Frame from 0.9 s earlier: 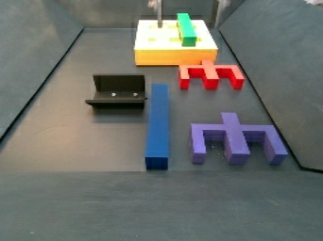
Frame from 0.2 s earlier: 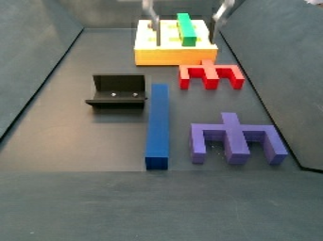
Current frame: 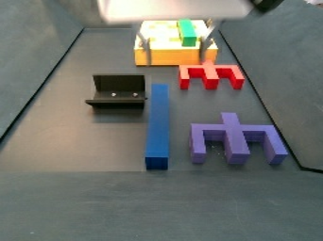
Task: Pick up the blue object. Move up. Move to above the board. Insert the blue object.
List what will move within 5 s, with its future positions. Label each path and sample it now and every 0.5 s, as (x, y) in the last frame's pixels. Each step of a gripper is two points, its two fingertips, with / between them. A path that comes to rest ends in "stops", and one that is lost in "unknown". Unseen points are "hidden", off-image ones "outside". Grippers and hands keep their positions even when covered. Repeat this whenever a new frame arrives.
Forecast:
long blue bar: (158, 124) (158, 124) (158, 124) (158, 124) (158, 124) (163, 125) (166, 125) (165, 125) (164, 114) (167, 65) (172, 12)
gripper: (151, 59)/(199, 58) (131, 91)/(175, 90) (132, 112)/(173, 110) (142, 114)/(182, 114) (143, 116)/(183, 117) (156, 118)/(174, 118) (156, 118)/(174, 118) (156, 116)/(174, 117) (153, 107)/(173, 107) (155, 58)/(178, 58) outside

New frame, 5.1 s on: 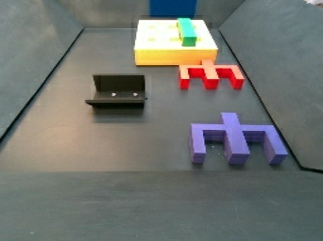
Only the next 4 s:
long blue bar: (173, 3) hidden hidden hidden hidden (152, 5) (161, 18) (162, 27) (162, 31)
gripper: outside outside outside outside outside outside (154, 15)/(166, 16) (155, 23)/(167, 24) (155, 25)/(166, 26)

